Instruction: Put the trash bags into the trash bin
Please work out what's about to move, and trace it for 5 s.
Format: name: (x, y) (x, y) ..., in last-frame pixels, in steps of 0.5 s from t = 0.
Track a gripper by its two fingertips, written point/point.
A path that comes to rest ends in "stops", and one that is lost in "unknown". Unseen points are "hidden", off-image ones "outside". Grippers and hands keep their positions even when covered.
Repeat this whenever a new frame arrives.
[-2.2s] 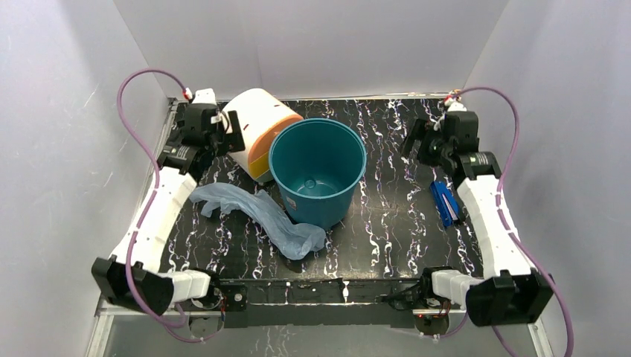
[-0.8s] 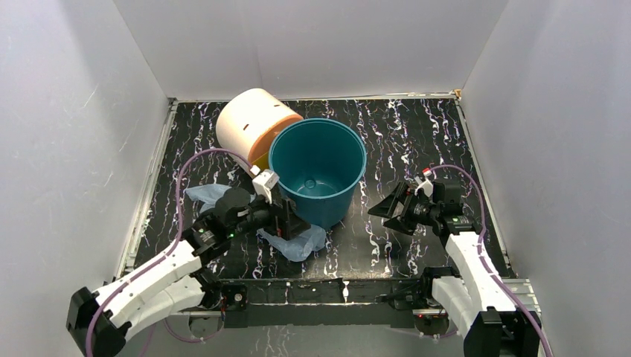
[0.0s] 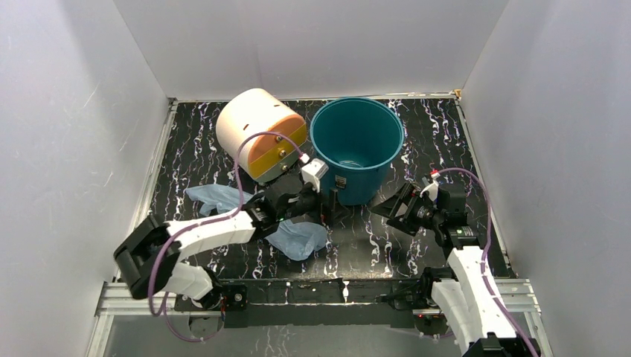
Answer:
teal trash bin: (356, 149) (356, 149) (357, 144) (362, 134) (368, 124) (374, 113) (376, 110) (378, 107) (380, 104) stops
round cream drawer box: (261, 134) (261, 134) (261, 134) (262, 133) (262, 131) (263, 129) (267, 121) (270, 115) (272, 109) stops
robot's left gripper: (328, 198)/(349, 211) (266, 207)/(294, 210) (240, 215)/(271, 212) (242, 209)/(273, 208) (242, 185)/(270, 180) (246, 170)/(272, 165) (259, 147)/(283, 143) (246, 165)/(272, 160) (234, 204)/(259, 194) (234, 209)/(259, 200) (230, 207)/(256, 199)
robot's right gripper: (373, 208)/(387, 220) (342, 222)/(361, 224) (326, 198)/(351, 203) (360, 163)/(380, 177) (360, 162)/(380, 175) (366, 188)/(386, 199) (360, 203)/(380, 213) (358, 167)/(377, 179) (369, 137)/(385, 151) (351, 170)/(366, 179) (324, 241)/(339, 244)

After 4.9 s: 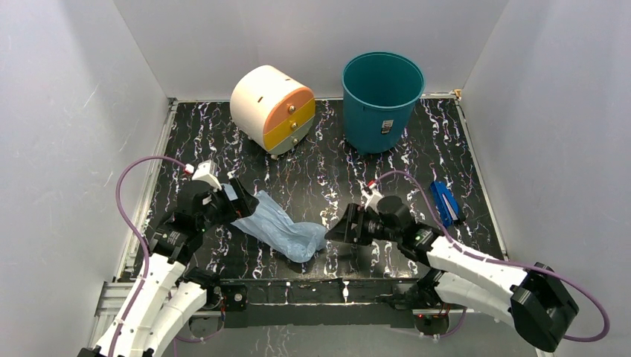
light blue plastic bag: (266, 220) (266, 220) (274, 216) (286, 213) (297, 210) (301, 210) (295, 219) (294, 221) (295, 221) (315, 236) (318, 238)
robot's left gripper: (231, 207)/(257, 199) (227, 208)/(254, 201) (240, 204)/(266, 201) (245, 184)/(272, 186) (275, 182)/(298, 191) (293, 212)/(308, 221) (295, 210)/(312, 218) (277, 197)/(303, 205) (288, 208)/(306, 214) (316, 231)/(323, 234) (295, 199)/(319, 208)
robot's right gripper: (326, 235)/(340, 238) (309, 248)/(322, 250) (338, 213)/(338, 213) (349, 215)/(349, 215) (356, 219)/(356, 219) (362, 204)/(362, 204) (358, 197)/(373, 201) (352, 224)/(362, 234) (355, 211)/(355, 211) (363, 203)/(363, 203) (365, 199)/(373, 201)

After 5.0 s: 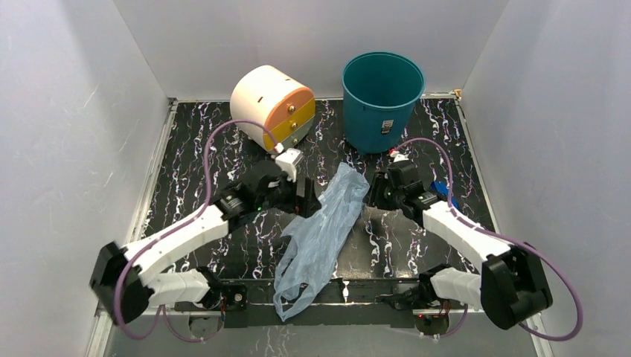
light blue plastic bag: (318, 238) (313, 248) (308, 258) (301, 260) (300, 262) (300, 264) stops
robot's left gripper: (297, 197)/(321, 205) (322, 182)/(338, 187) (319, 205)/(320, 205) (302, 201)/(303, 201) (299, 209)/(300, 209) (298, 212)/(299, 212) (298, 212)/(300, 212) (298, 212)/(300, 212) (298, 212)/(300, 212) (293, 211)/(296, 211) (290, 214)/(293, 214)
robot's right gripper: (365, 200)/(374, 201) (363, 206)/(375, 213) (355, 196)/(366, 205) (330, 200)/(339, 202) (322, 208)/(330, 206) (316, 208)/(325, 204) (314, 209)/(323, 204) (312, 205)/(322, 201) (318, 209)/(322, 207) (329, 203)/(329, 203) (336, 200)/(336, 200)

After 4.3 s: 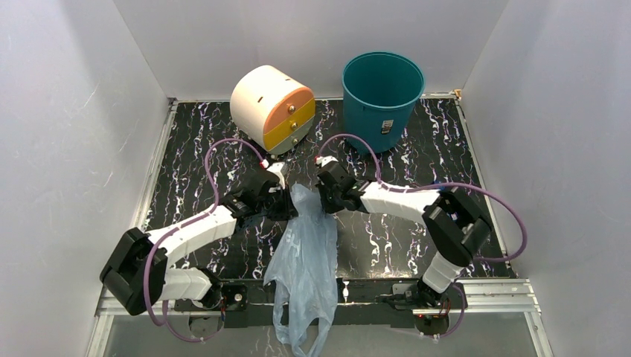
light blue plastic bag: (305, 266) (305, 266) (305, 265) (307, 264) (311, 263) (315, 262) (319, 276) stops
robot's left gripper: (295, 213)/(297, 213) (290, 213)/(293, 213) (293, 214)/(295, 214) (293, 214)/(296, 214) (292, 214)/(295, 214) (273, 202)/(293, 203) (275, 215)/(292, 211) (290, 214)/(300, 212) (281, 212)/(295, 210) (278, 220)/(293, 217) (292, 220)/(301, 217)
robot's right gripper: (325, 207)/(325, 207) (337, 200)/(337, 200) (328, 206)/(335, 206) (323, 212)/(334, 209) (333, 208)/(333, 208) (343, 207)/(343, 207) (335, 217)/(335, 217) stops

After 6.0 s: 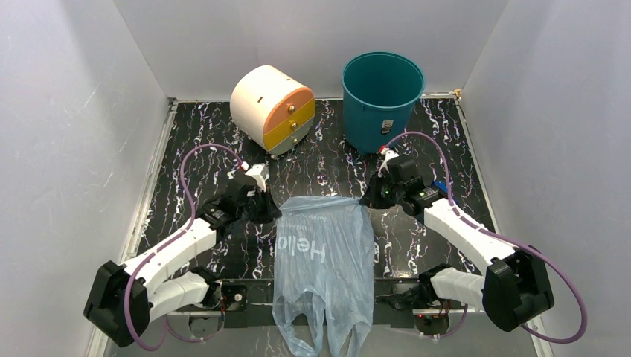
light blue plastic bag: (323, 266) (322, 266) (321, 266) (324, 261) (327, 259) (327, 258) (325, 256) (324, 254) (322, 249) (320, 245) (326, 241)
robot's left gripper: (279, 213)/(280, 213) (278, 216)/(279, 216) (280, 217)/(280, 217) (263, 206)/(276, 205) (255, 213)/(272, 210) (262, 216)/(281, 212) (286, 214)/(300, 209) (306, 209)/(307, 208) (269, 203)/(270, 203) (258, 199)/(259, 199) (251, 192)/(270, 193)
robot's right gripper: (362, 201)/(363, 201) (352, 206)/(362, 206) (346, 213)/(354, 214) (352, 207)/(352, 207) (359, 218)/(359, 218) (352, 213)/(352, 213) (347, 214)/(347, 214) (345, 219)/(345, 219) (360, 195)/(360, 195) (369, 188)/(369, 188) (382, 193)/(383, 193)

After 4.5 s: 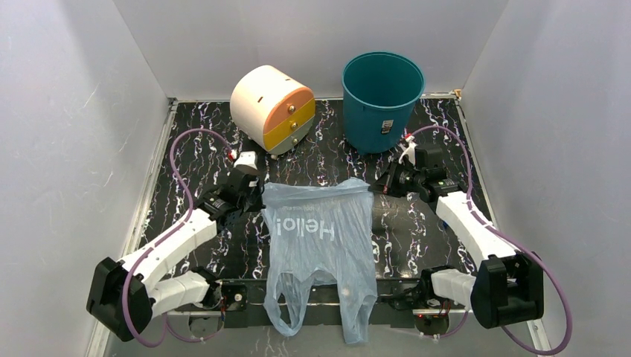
light blue plastic bag: (320, 245) (326, 241) (327, 241) (326, 241) (327, 230) (330, 222) stops
robot's left gripper: (258, 198)/(259, 198) (252, 193)/(271, 193) (261, 216)/(280, 214) (279, 223)/(287, 221) (276, 203)/(277, 203) (261, 201)/(271, 200) (257, 218)/(276, 215) (263, 226)/(280, 222) (259, 224)/(276, 219) (254, 224)/(271, 217) (254, 230)/(271, 223)
robot's right gripper: (370, 188)/(370, 188) (382, 193)/(385, 194) (374, 202)/(388, 208) (368, 225)/(373, 228) (382, 210)/(382, 210) (385, 213)/(386, 213) (377, 201)/(386, 205) (340, 222)/(348, 220) (310, 245)/(316, 232) (296, 241)/(304, 223) (297, 230)/(299, 228)

